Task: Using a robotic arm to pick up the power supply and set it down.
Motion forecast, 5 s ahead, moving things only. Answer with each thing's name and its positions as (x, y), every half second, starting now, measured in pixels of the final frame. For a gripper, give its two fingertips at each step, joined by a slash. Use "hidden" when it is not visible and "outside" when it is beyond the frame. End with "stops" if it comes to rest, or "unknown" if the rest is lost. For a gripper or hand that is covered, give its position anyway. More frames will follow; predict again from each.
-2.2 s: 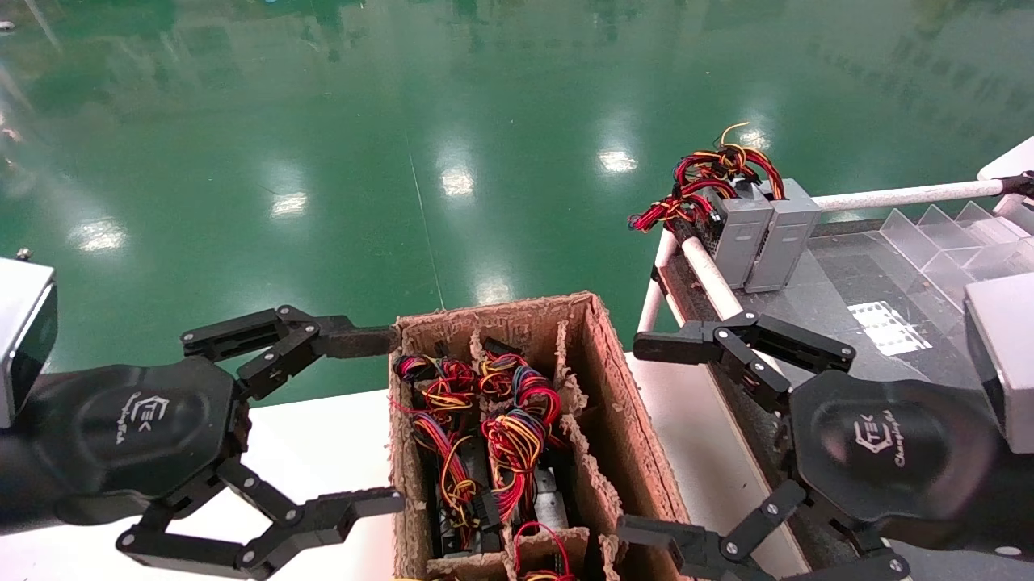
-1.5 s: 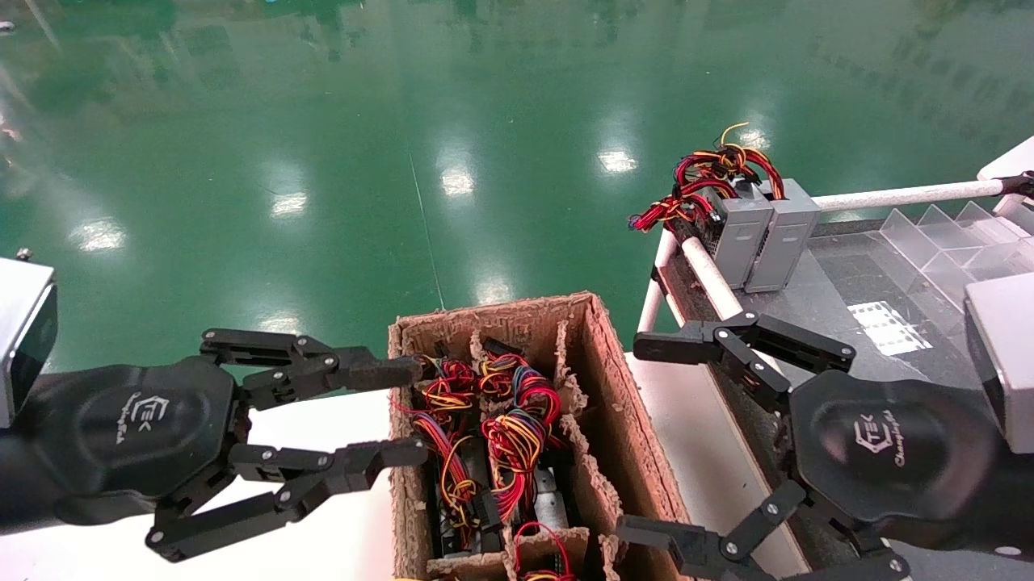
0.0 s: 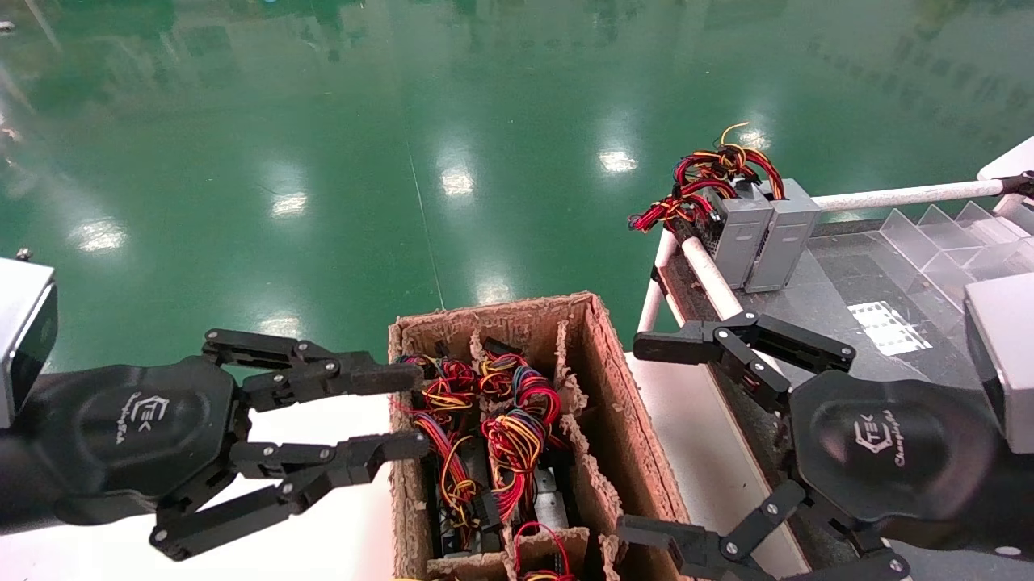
grey power supply with coloured wires: (546, 566) (546, 566) (546, 566) (546, 566) (546, 566) (542, 565) (536, 562) (556, 506) (583, 436) (755, 258) (892, 238)
robot's left gripper: (425, 431)/(425, 391) (414, 470)/(414, 360) (396, 501)/(399, 340) (390, 510)/(394, 335) stops
robot's right gripper: (624, 525)/(633, 380) (621, 538)/(631, 405) outside/(590, 520) outside/(570, 557) outside/(561, 570) outside/(565, 577) outside (547, 520)/(549, 512) (609, 337)/(612, 330) (797, 181)/(801, 176) (926, 157)/(931, 153)

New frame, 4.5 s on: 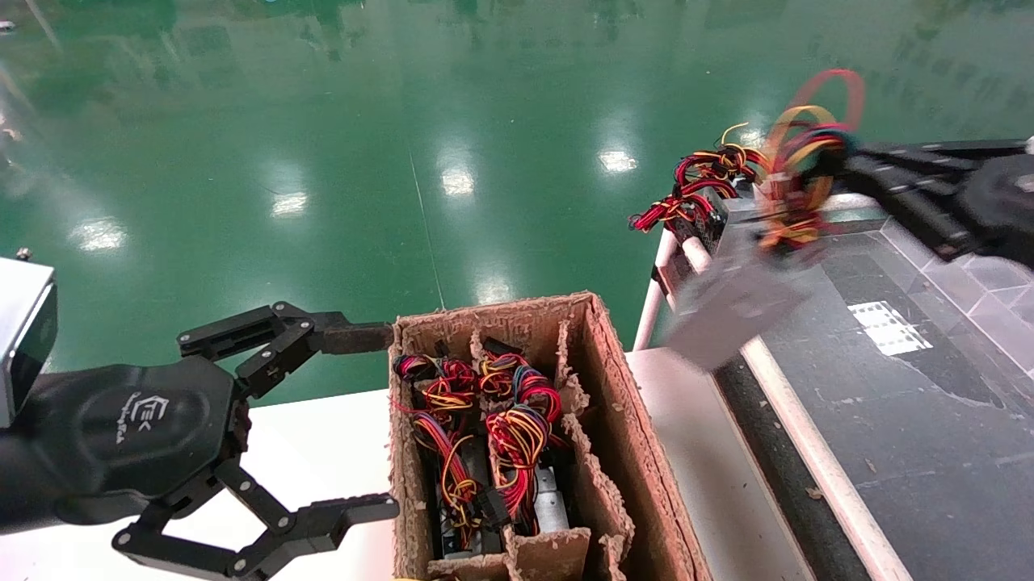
grey power supply with coloured wires: (755, 258) (892, 238) (893, 233) (886, 226) (859, 234) (838, 235) (831, 225) (831, 215) (825, 215) (825, 212) (823, 204)
robot's right gripper: (797, 181)/(801, 176) (926, 157)/(931, 153) (922, 153)/(927, 150) (905, 158)/(910, 155) (869, 167)/(874, 165) (844, 161)/(849, 158) (835, 148)/(840, 146) (816, 137)/(821, 135) (806, 145)/(811, 143) (820, 128)/(825, 126) (802, 130)/(807, 128)

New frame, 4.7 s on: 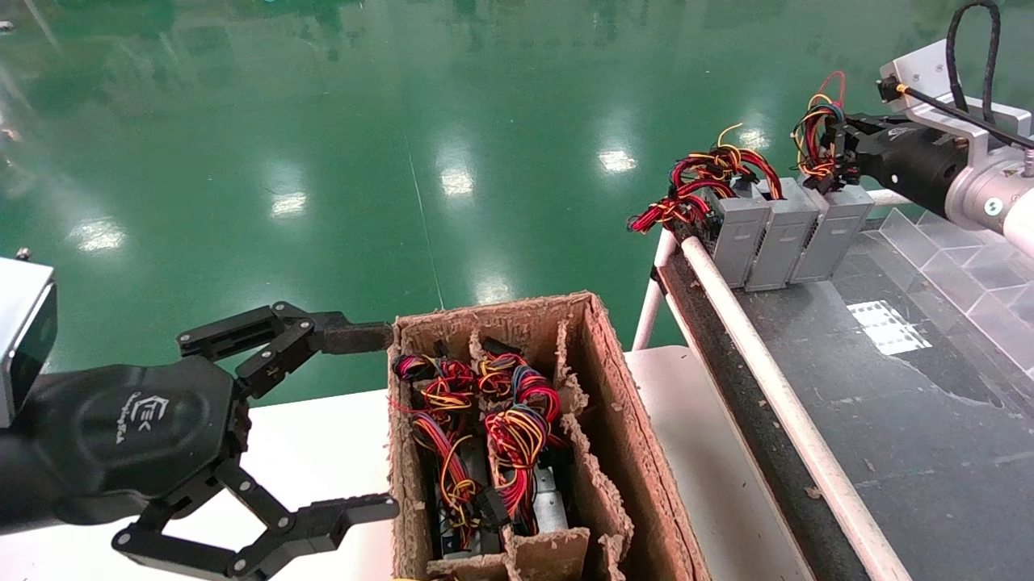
robot's right gripper: (818, 127)/(823, 125) (794, 134)/(799, 132) (797, 139)/(809, 133) (794, 151)/(828, 135) (809, 157)/(866, 132) (845, 88)/(916, 71) (872, 5)/outside (828, 12)/outside (744, 102)/(800, 54) (652, 323)/(682, 230) outside/(624, 418)

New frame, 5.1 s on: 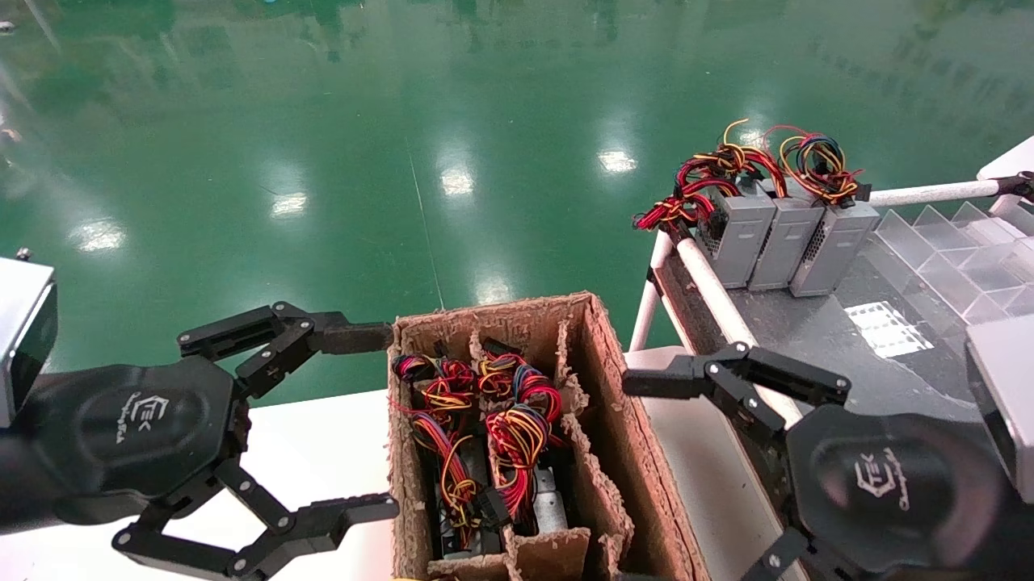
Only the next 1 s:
grey power supply with coloured wires: (830, 224) (842, 236) (854, 248)
robot's right gripper: outside/(622, 424) (622, 548)/(629, 396) (623, 535)/(631, 387)

